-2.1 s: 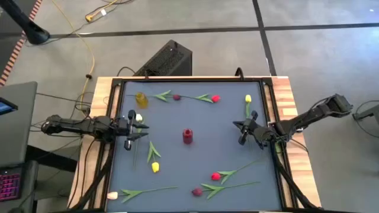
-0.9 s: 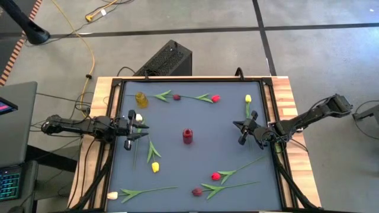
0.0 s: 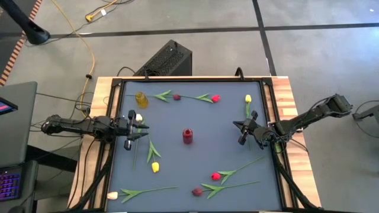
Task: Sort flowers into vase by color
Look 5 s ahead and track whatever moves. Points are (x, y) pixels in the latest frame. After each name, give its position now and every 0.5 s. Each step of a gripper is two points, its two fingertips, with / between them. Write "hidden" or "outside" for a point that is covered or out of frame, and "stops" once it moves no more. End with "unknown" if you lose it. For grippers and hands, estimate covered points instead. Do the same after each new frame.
yellow tulip: (248, 120) (248, 120) (248, 120) (248, 120) (248, 120) (248, 120) (248, 120) (248, 120) (247, 119) (245, 115) (222, 101)
robot's left gripper: (149, 129)/(148, 134) (149, 129)/(148, 132) (147, 119)/(147, 121) (149, 109)/(150, 113) (157, 99)/(159, 104) (158, 101)/(160, 107) (156, 104)/(160, 110) (156, 105)/(160, 112) (156, 105)/(160, 112) (157, 109)/(160, 115) (157, 113)/(160, 118)
robot's right gripper: (233, 123)/(234, 122) (233, 123)/(234, 122) (232, 124)/(232, 123) (224, 117)/(225, 116) (238, 111)/(239, 110) (243, 117)/(247, 116) (244, 120)/(251, 118) (243, 122)/(249, 120) (245, 124)/(250, 123) (245, 123)/(245, 123) (223, 110)/(224, 110)

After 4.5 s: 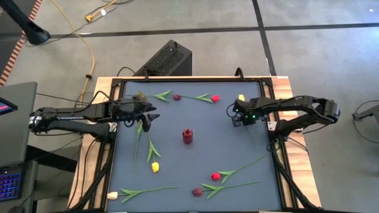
yellow tulip: (245, 115) (222, 101) (200, 86) (191, 87) (182, 88) (175, 89) (174, 90) (174, 91) (166, 83) (147, 64) (134, 61)
robot's left gripper: (157, 109)/(160, 115) (157, 113)/(160, 118) (163, 109)/(165, 115) (168, 104)/(171, 109) (172, 102)/(174, 107) (172, 103)/(174, 109) (173, 106)/(174, 109) (174, 108)/(174, 108) (171, 101)/(171, 101) (148, 79)/(149, 79) (139, 77)/(139, 77)
robot's right gripper: (245, 123)/(245, 123) (223, 110)/(224, 110) (199, 96)/(199, 96) (192, 88)/(192, 88) (182, 97)/(182, 96) (173, 101)/(173, 101) (173, 102)/(173, 102) (173, 103)/(173, 102) (173, 109)/(174, 105) (177, 113)/(179, 106) (177, 113)/(179, 107)

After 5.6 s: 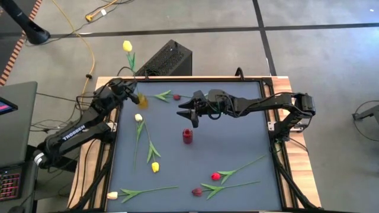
yellow tulip: (131, 66) (131, 67) (137, 72) (143, 77) (147, 81) stops
robot's left gripper: (137, 82)/(137, 82) (137, 82)/(137, 82) (139, 86)/(139, 86) (140, 90)/(143, 93) (139, 98)/(144, 103) (145, 105)/(147, 112) (152, 127)/(151, 136) (156, 138)/(152, 146) (151, 134)/(145, 140) (153, 136)/(146, 141) (150, 141)/(147, 143)
robot's right gripper: (177, 113)/(179, 107) (177, 113)/(179, 107) (177, 113)/(179, 107) (177, 113)/(179, 107) (177, 112)/(179, 106) (178, 107)/(180, 101) (178, 107)/(180, 101) (178, 110)/(180, 105) (179, 117)/(181, 111) (180, 122)/(182, 116) (180, 122)/(182, 116)

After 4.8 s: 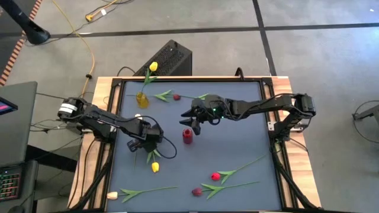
yellow tulip: (152, 149) (152, 149) (159, 141) (160, 124) (149, 96) (139, 79) (136, 77) (134, 75) (135, 73) (139, 76) (145, 82)
robot's left gripper: (151, 140)/(147, 143) (149, 141)/(146, 143) (156, 138)/(156, 138) (158, 123)/(158, 123) (149, 94)/(149, 94) (139, 81)/(139, 81) (137, 80)/(137, 80) (135, 79)/(135, 79) (137, 82)/(137, 82) (139, 83)/(139, 84) (136, 88)/(141, 91)

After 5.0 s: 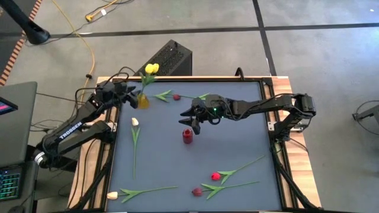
white tulip: (135, 144) (135, 144) (135, 144) (135, 144) (137, 144) (142, 144) (147, 144) (153, 133) (137, 97) (122, 74) (120, 69)
robot's left gripper: (136, 88)/(141, 91) (136, 97)/(140, 103) (139, 127)/(141, 133) (130, 140)/(136, 145) (129, 148)/(136, 151) (132, 150)/(138, 152) (135, 153)/(136, 153) (150, 143)/(150, 143) (142, 105)/(142, 105) (131, 88)/(131, 88) (130, 79)/(130, 79)

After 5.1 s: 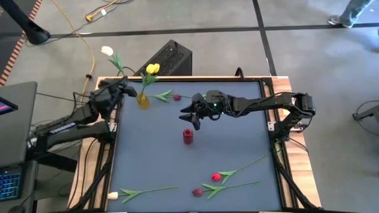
white tulip: (120, 67) (123, 65) (126, 66) (134, 75) (136, 79) stops
robot's left gripper: (127, 76)/(127, 76) (129, 75)/(129, 75) (132, 76)/(132, 76) (134, 79)/(137, 80) (139, 87)/(144, 89) (141, 100)/(146, 102) (142, 133)/(146, 136) (140, 158)/(141, 165) (136, 174)/(134, 182) (143, 184)/(141, 193) (148, 187)/(148, 196)
robot's right gripper: (179, 117)/(181, 112) (179, 117)/(181, 112) (179, 117)/(181, 112) (179, 117)/(181, 112) (179, 118)/(181, 112) (179, 120)/(181, 114) (181, 129)/(182, 122) (182, 142)/(182, 135) (179, 150)/(181, 142) (188, 163)/(191, 154) (199, 170)/(200, 160)

